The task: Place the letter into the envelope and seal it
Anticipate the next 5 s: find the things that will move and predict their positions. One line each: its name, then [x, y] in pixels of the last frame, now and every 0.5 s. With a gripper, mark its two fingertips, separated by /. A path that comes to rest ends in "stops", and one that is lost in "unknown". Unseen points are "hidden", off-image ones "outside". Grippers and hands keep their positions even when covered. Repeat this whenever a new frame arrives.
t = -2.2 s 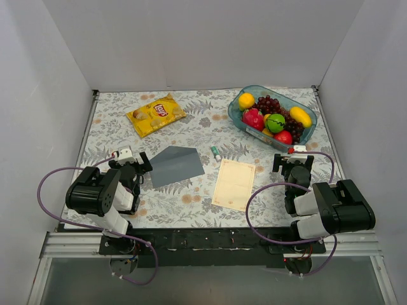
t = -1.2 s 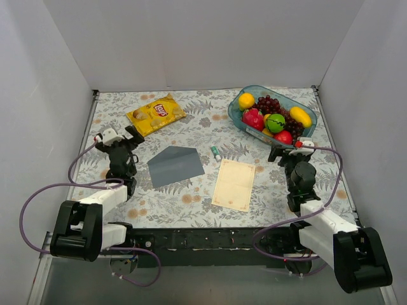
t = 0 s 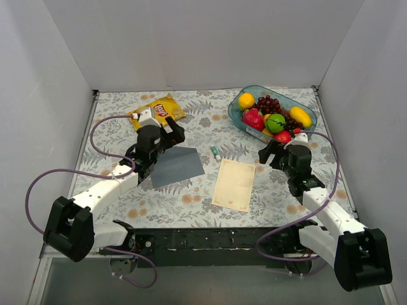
robot's left gripper: [162, 136]/[181, 128] [200, 163]/[218, 167] [205, 178]/[223, 185] [213, 188]/[230, 198] [222, 182]/[238, 193] [220, 171]/[237, 179] [218, 170]/[234, 177] [221, 169]/[236, 176] stops
robot's right gripper: [260, 151]/[277, 155] [249, 162]/[264, 165] [246, 166]/[261, 169] [245, 165]/[259, 167] [246, 166]/[258, 168] [246, 168]/[257, 171] [246, 169]/[256, 173] [247, 169]/[256, 173] [247, 171]/[254, 174] [245, 173]/[251, 176] [243, 174]/[251, 179]

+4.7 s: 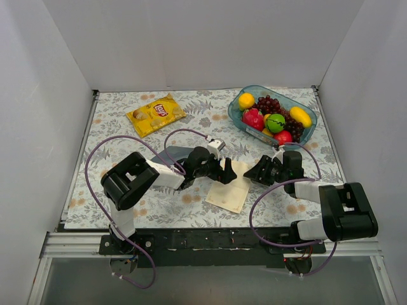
robot's right gripper: [244, 174]/[250, 178] [243, 174]/[251, 180] [245, 176]/[252, 183] [247, 181]/[254, 189] [245, 180]/[251, 188] [244, 178]/[250, 186] [245, 175]/[250, 183] [245, 176]/[249, 181] [245, 177]/[250, 181] [245, 179]/[247, 181] [246, 181]/[246, 181]

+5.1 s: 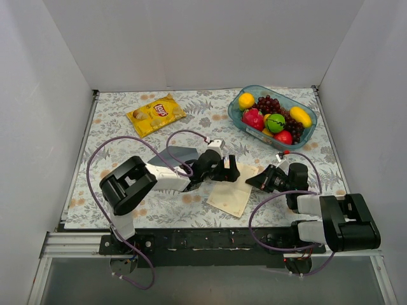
cream letter sheet: [233, 189] [240, 181] [245, 175] [236, 178] [237, 172] [238, 171] [230, 181] [222, 185] [216, 188] [210, 192] [209, 192]
robot's left gripper: [220, 171]/[239, 173] [214, 161]/[235, 164] [205, 161]/[225, 163] [196, 154]/[217, 154] [193, 153]/[213, 152] [192, 152]/[212, 151] [190, 151]/[210, 150] [187, 149]/[207, 147] [187, 149]/[206, 147] [186, 152]/[205, 149] [184, 158]/[203, 155]
robot's right gripper: [246, 180]/[246, 180] [253, 173]/[253, 173] [258, 170]/[258, 170] [247, 171]/[247, 171] [248, 167]/[248, 167] [250, 165]/[250, 165] [240, 177]/[240, 177] [232, 182]/[232, 182] [227, 191]/[228, 189] [220, 200]/[223, 193] [215, 206]/[218, 198]

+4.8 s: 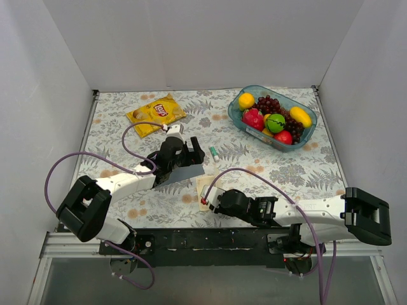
cream letter sheet: [209, 193] [208, 190] [206, 189] [204, 191] [203, 193] [199, 196] [198, 198] [198, 198] [199, 197] [200, 196] [202, 195]
robot's left gripper: [184, 155]/[204, 153] [183, 158]/[202, 155] [182, 157]/[201, 154] [181, 157]/[200, 154] [180, 158]/[198, 155] [182, 160]/[199, 157] [187, 160]/[195, 159] [190, 174]/[191, 174] [193, 183]/[194, 183] [193, 193]/[194, 193] [195, 192]/[196, 192]
robot's right gripper: [218, 204]/[220, 197] [210, 214]/[215, 196] [204, 218]/[208, 199] [201, 221]/[204, 205] [204, 213]/[206, 205] [200, 213]/[201, 208] [200, 210]/[200, 210] [200, 208]/[200, 208] [200, 207]/[200, 207] [201, 207]/[201, 207] [211, 189]/[216, 183]

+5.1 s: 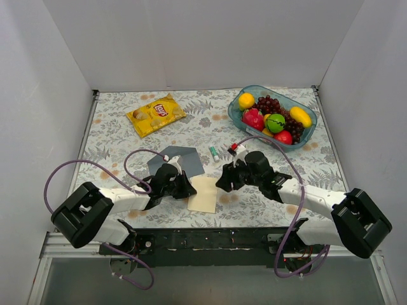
cream letter sheet: [203, 194] [210, 189] [212, 189] [214, 188] [214, 188] [215, 187] [215, 187] [222, 182] [237, 171] [241, 164] [239, 160]
robot's left gripper: [195, 192]/[196, 192] [203, 188]/[203, 188] [204, 187]/[205, 187] [207, 187]/[208, 186] [208, 187]/[209, 186] [208, 187]/[209, 186] [207, 187]/[213, 185] [195, 178]/[210, 174] [179, 172]/[197, 167] [173, 168]/[193, 163] [169, 166]/[188, 161]
robot's right gripper: [215, 184]/[223, 179] [223, 193]/[232, 194] [222, 190]/[229, 193] [220, 187]/[226, 192] [223, 189]/[226, 190] [222, 187]/[224, 188] [222, 187]/[222, 187] [227, 184]/[227, 184] [241, 168]/[241, 168] [243, 166]/[243, 166] [241, 161]/[241, 161]

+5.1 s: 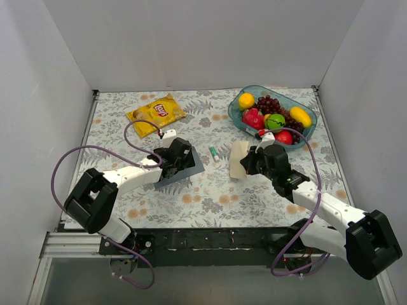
cream letter sheet: [239, 159] [239, 158] [242, 156] [243, 156] [243, 156] [245, 155] [247, 154] [246, 155] [243, 157] [243, 156] [244, 152]
grey envelope: [176, 166] [176, 166] [178, 163] [182, 161] [187, 166] [188, 169] [189, 169] [190, 170] [191, 178] [190, 185] [190, 185]
robot's left gripper: [169, 165]/[189, 160] [170, 168]/[189, 164] [174, 165]/[190, 164] [177, 163]/[195, 165] [184, 170]/[202, 174] [199, 162]/[204, 162] [207, 168]/[208, 168] [210, 178]/[212, 178] [199, 195]/[200, 195] [174, 200]/[188, 198] [179, 181]/[182, 180]
robot's right gripper: [241, 161]/[241, 161] [241, 159]/[241, 159] [243, 156]/[243, 156] [245, 157]/[245, 157] [245, 157]/[245, 157] [247, 155]/[247, 155] [248, 155]/[248, 155] [248, 156]/[248, 156] [245, 158]/[245, 158] [245, 156]/[245, 156] [246, 153]/[246, 153]

